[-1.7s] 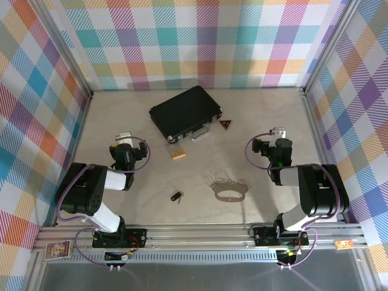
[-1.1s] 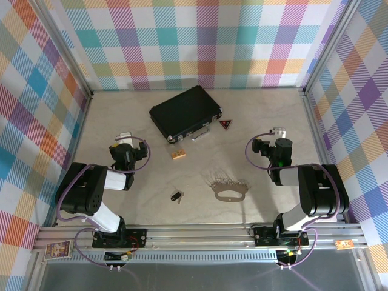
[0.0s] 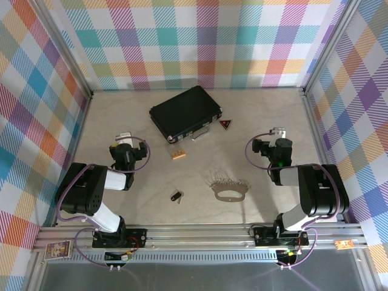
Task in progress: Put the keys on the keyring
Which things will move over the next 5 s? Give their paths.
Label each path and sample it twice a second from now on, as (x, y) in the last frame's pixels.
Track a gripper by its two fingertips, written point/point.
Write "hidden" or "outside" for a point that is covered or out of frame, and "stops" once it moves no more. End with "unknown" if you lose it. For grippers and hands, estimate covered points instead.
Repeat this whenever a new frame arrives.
robot's left gripper: (119, 144)/(139, 141) (119, 145)/(140, 141) (117, 141)/(138, 138) (128, 147)/(147, 141) (160, 169)/(178, 168) (183, 183)/(199, 183) (200, 184)/(212, 186) (202, 180)/(214, 183) (199, 175)/(210, 180) stops
robot's right gripper: (258, 138)/(279, 139) (258, 138)/(278, 139) (260, 136)/(281, 137) (260, 137)/(279, 143) (239, 170)/(259, 174) (234, 181)/(254, 185) (234, 187)/(251, 191) (241, 189)/(254, 193) (244, 185)/(253, 188) (246, 185)/(253, 187) (246, 184)/(251, 185)

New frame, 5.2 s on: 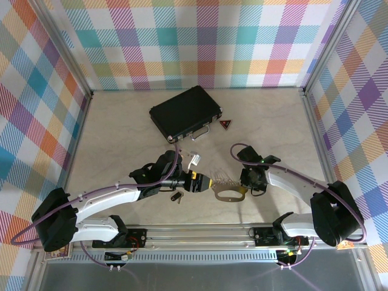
robot's right gripper: (247, 184)/(251, 185) (248, 185)/(251, 186) (248, 185)/(251, 185) (248, 185)/(253, 187) (247, 186)/(255, 190) (252, 187)/(257, 192) (250, 186)/(254, 190) stops

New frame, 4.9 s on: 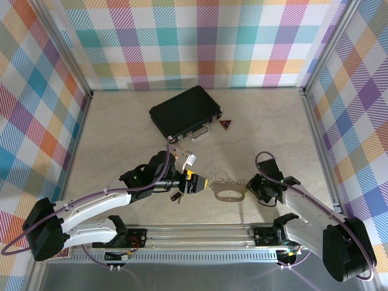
metal plate with keyrings: (229, 190) (229, 190) (229, 190) (229, 190) (229, 190) (229, 192) (226, 184) (220, 175) (213, 169) (207, 170) (203, 172)
robot's left gripper: (197, 176)/(206, 181) (197, 176)/(206, 181) (197, 176)/(206, 181) (197, 176)/(206, 181) (197, 176)/(206, 181) (197, 175)/(206, 181) (196, 174)/(206, 180) (198, 161)/(207, 171) (194, 162)/(197, 174) (194, 154)/(195, 167) (199, 152)/(200, 162)
robot's right gripper: (249, 187)/(253, 191) (250, 189)/(253, 193) (249, 189)/(251, 192) (248, 188)/(250, 192) (249, 189)/(250, 191) (250, 190)/(250, 190) (249, 176)/(249, 176) (223, 163)/(223, 163) (210, 155)/(210, 155) (204, 158)/(204, 158) (204, 158)/(204, 158)

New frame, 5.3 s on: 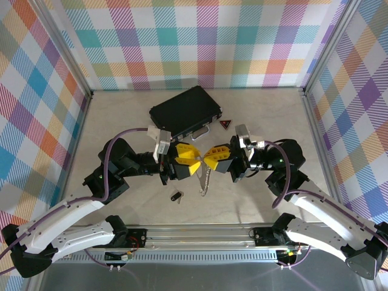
metal plate with keyrings: (204, 175) (203, 174) (205, 173) (206, 172) (204, 173) (204, 175) (205, 175) (201, 177) (196, 181) (195, 180) (197, 177)
robot's left gripper: (199, 153)/(200, 162) (202, 153)/(203, 163) (203, 158)/(203, 161) (203, 160)/(203, 160) (203, 158)/(203, 162) (203, 159)/(203, 160) (201, 160)/(201, 161) (197, 166)/(197, 167) (193, 168)/(193, 168) (193, 168)/(193, 168) (192, 161)/(193, 169)
robot's right gripper: (205, 158)/(205, 158) (204, 159)/(204, 159) (204, 159)/(204, 159) (205, 159)/(205, 159) (205, 160)/(205, 160) (205, 161)/(205, 161) (206, 168)/(205, 161) (206, 171)/(206, 161) (200, 174)/(201, 165) (196, 172)/(197, 168) (198, 170)/(198, 170)

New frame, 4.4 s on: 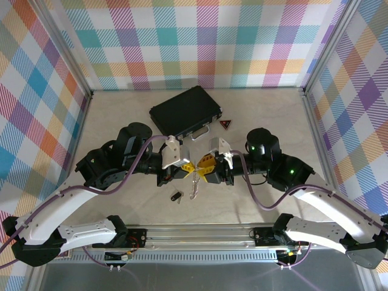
metal plate with keyrings: (195, 181) (196, 177) (197, 174) (198, 173) (196, 172) (198, 172) (199, 173) (199, 173) (199, 176) stops
robot's left gripper: (193, 168)/(193, 168) (193, 165)/(194, 168) (185, 155)/(187, 163) (190, 153)/(191, 162) (195, 151)/(196, 159) (197, 155)/(197, 159) (198, 157)/(198, 158) (198, 159)/(198, 159) (197, 164)/(197, 165) stops
robot's right gripper: (197, 173)/(198, 167) (197, 170)/(197, 170) (198, 165)/(198, 165) (201, 161)/(201, 161) (200, 161)/(200, 161) (200, 161)/(200, 161) (200, 161)/(200, 161) (200, 163)/(200, 161) (202, 168)/(202, 161) (202, 173)/(202, 164) (200, 168)/(200, 168)

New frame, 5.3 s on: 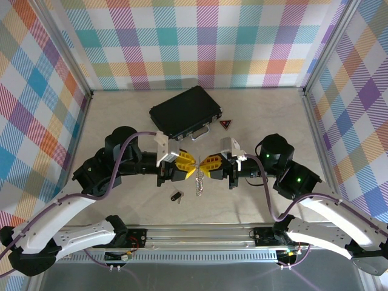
robot's right gripper: (200, 167)/(200, 167) (199, 168)/(199, 168) (198, 168)/(198, 168) (198, 169)/(198, 169) (197, 168)/(197, 168) (197, 168)/(197, 168) (197, 168)/(197, 168) (198, 167)/(198, 167) (197, 167)/(197, 167) (197, 167)/(197, 167) (197, 172)/(198, 157)

